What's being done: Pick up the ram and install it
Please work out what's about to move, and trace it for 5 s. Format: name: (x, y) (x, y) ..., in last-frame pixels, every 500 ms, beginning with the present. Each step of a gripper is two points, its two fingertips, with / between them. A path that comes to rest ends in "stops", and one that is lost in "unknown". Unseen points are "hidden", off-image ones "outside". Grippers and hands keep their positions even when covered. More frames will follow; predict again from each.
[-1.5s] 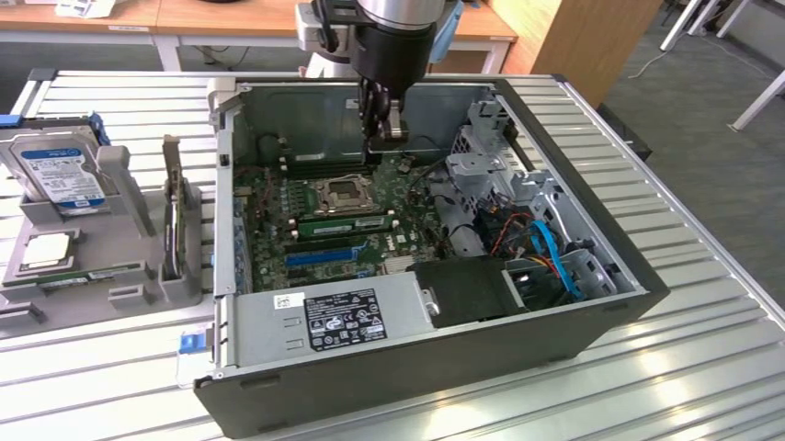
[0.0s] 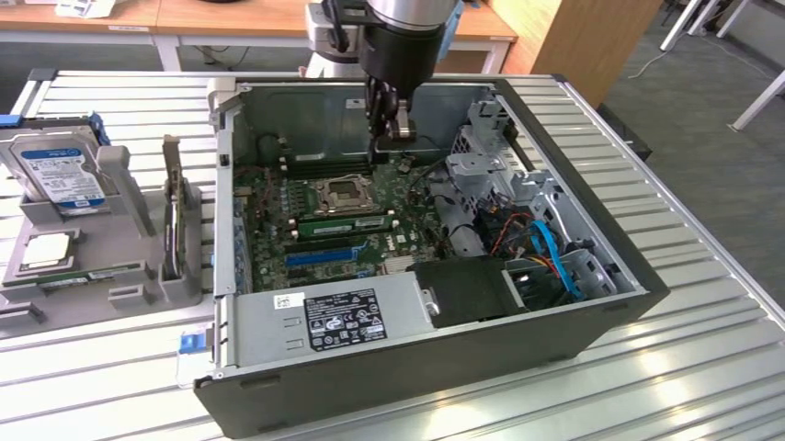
black robot gripper: (370, 163)/(375, 159) (375, 163)/(380, 159) (380, 162)/(385, 159) (384, 162)/(389, 158) (389, 162)/(394, 158) (390, 164)/(394, 160) (389, 166)/(394, 163) (389, 169)/(393, 165) stops

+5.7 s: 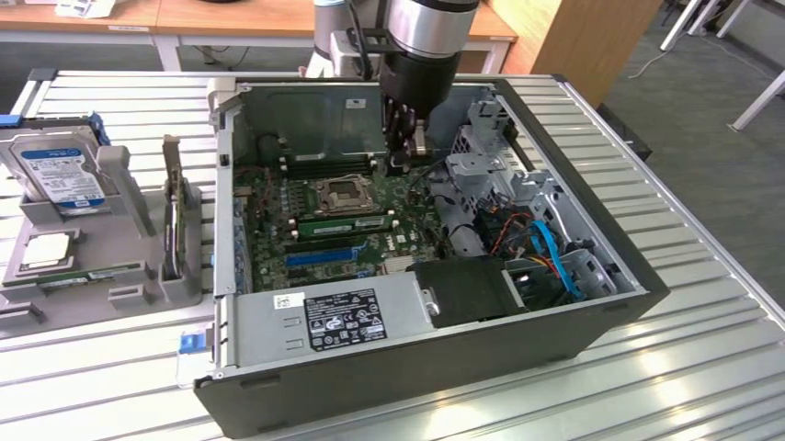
black robot gripper: (388, 175)/(392, 172) (387, 177)/(392, 173) (387, 179)/(392, 175) (386, 181)/(391, 177) (385, 184)/(390, 180) (384, 185)/(389, 182) (384, 187)/(389, 183) stops

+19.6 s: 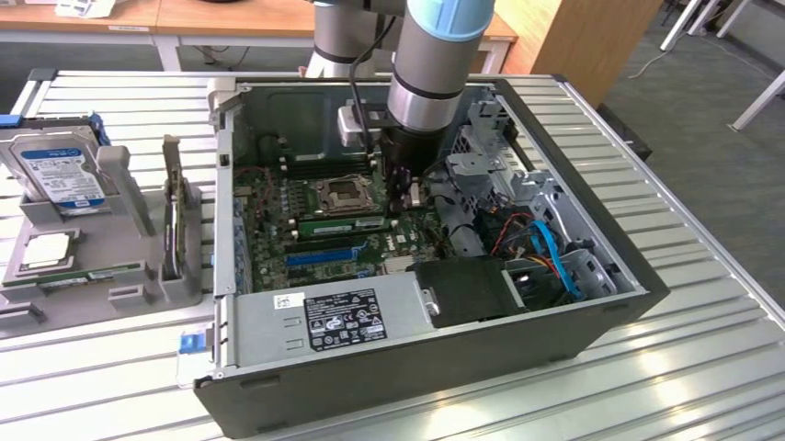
black robot gripper: (386, 218)/(391, 214) (386, 219)/(391, 215) (386, 219)/(391, 216) (386, 219)/(391, 216) (386, 218)/(391, 215) (386, 217)/(391, 213) (388, 212)/(393, 209) (389, 208)/(394, 204) (390, 204)/(395, 201) stops

